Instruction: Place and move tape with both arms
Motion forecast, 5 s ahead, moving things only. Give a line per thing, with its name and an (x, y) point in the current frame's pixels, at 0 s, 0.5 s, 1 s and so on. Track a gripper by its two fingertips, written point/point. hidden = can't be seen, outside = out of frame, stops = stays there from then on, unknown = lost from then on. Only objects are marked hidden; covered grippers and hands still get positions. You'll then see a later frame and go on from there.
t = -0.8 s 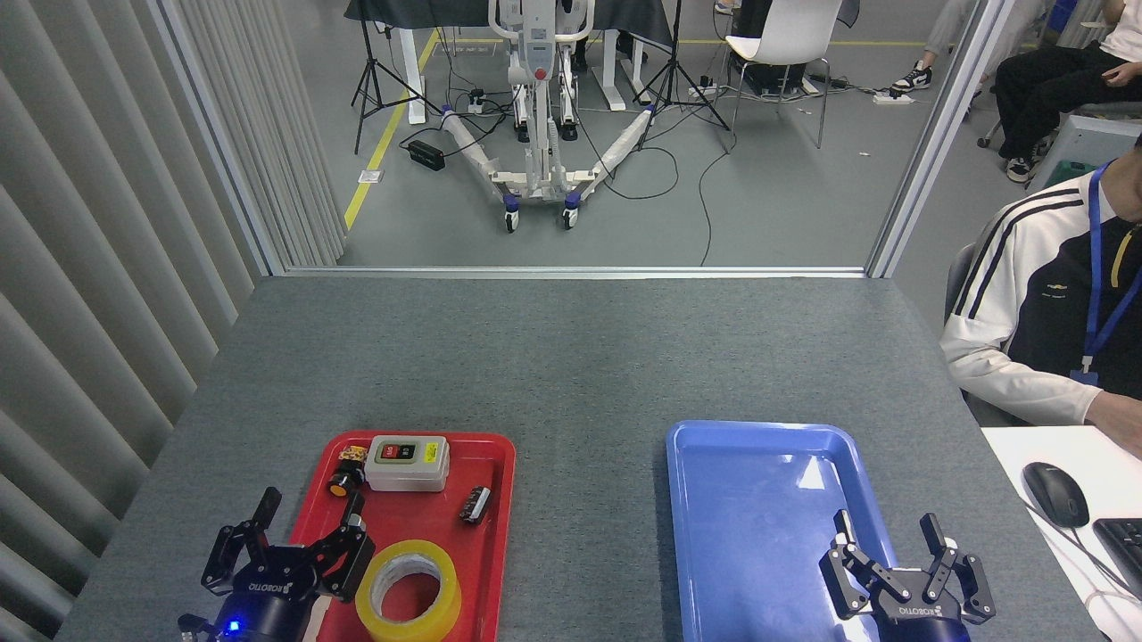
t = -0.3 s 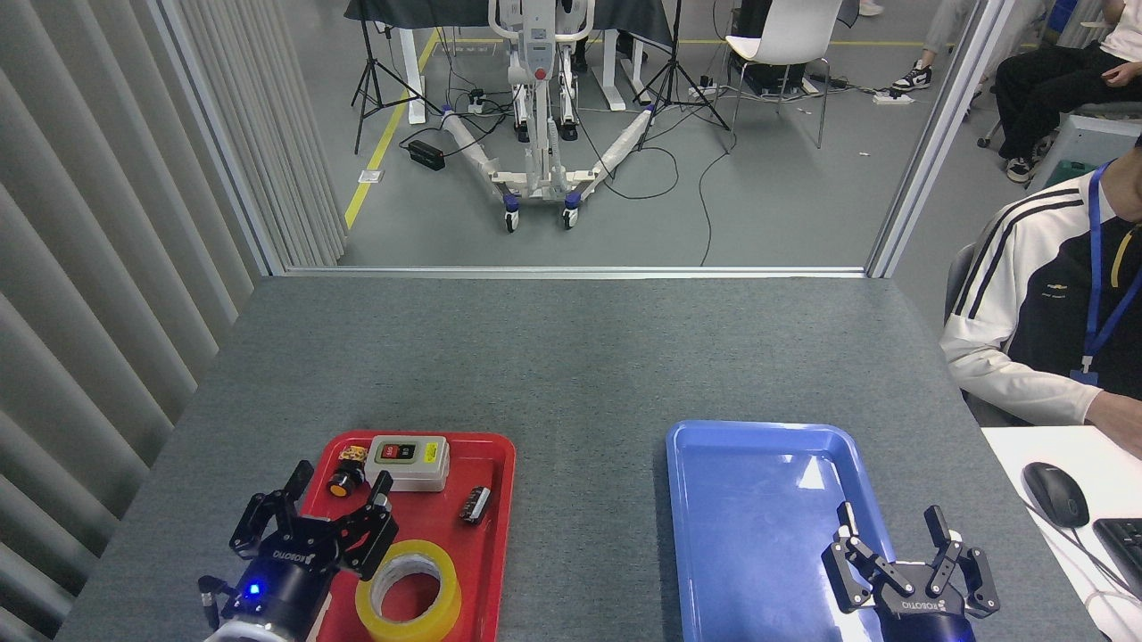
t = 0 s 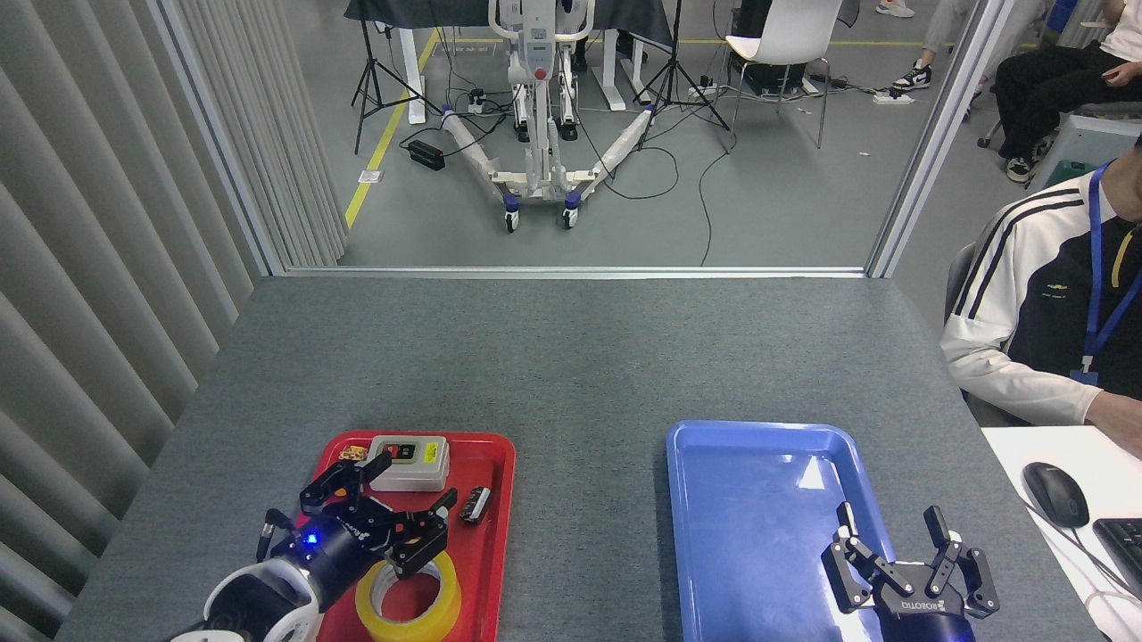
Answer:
yellow tape roll: (409, 592) (409, 592) (409, 592) (409, 592) (408, 592) (395, 593) (472, 558) (586, 539) (627, 554) (649, 562) (652, 557)
robot's left gripper: (394, 457)/(453, 491) (374, 493)/(419, 539) (353, 488)/(397, 533) (364, 492)/(407, 543) (354, 518)/(395, 572) (366, 568)/(369, 572) (459, 535)/(459, 535) (589, 527)/(589, 527) (640, 547)/(640, 547) (656, 549)/(656, 549) (657, 550)/(658, 550)
robot's right gripper: (927, 505)/(846, 503) (921, 508)/(841, 506) (919, 509)/(839, 508) (917, 510)/(837, 509) (912, 510)/(832, 509) (907, 512)/(827, 511) (916, 511)/(835, 508) (875, 490)/(801, 510) (761, 531)/(708, 585) (707, 548)/(657, 610) (655, 571)/(654, 573)

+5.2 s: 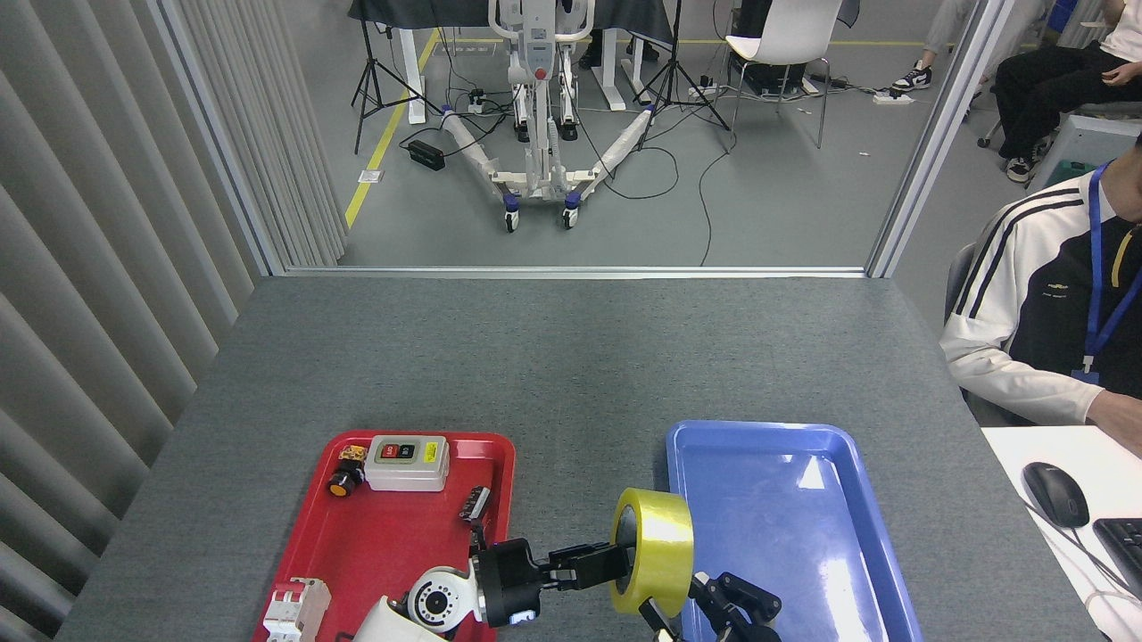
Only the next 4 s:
yellow tape roll: (651, 553) (694, 538) (738, 532) (810, 533) (830, 555) (820, 572) stops
robot's left gripper: (652, 548)/(659, 550) (625, 512)/(635, 514) (445, 492)/(446, 480) (358, 472)/(422, 482) (347, 476)/(416, 485) (329, 454)/(400, 470) (321, 468)/(391, 476) (288, 474)/(359, 477) unknown
robot's right gripper: (655, 573)/(655, 573) (661, 571)/(661, 571) (698, 560)/(698, 560) (787, 547)/(787, 547) (843, 544)/(777, 567) (896, 450)/(817, 460) (894, 487)/(817, 490) (894, 494)/(814, 496) unknown

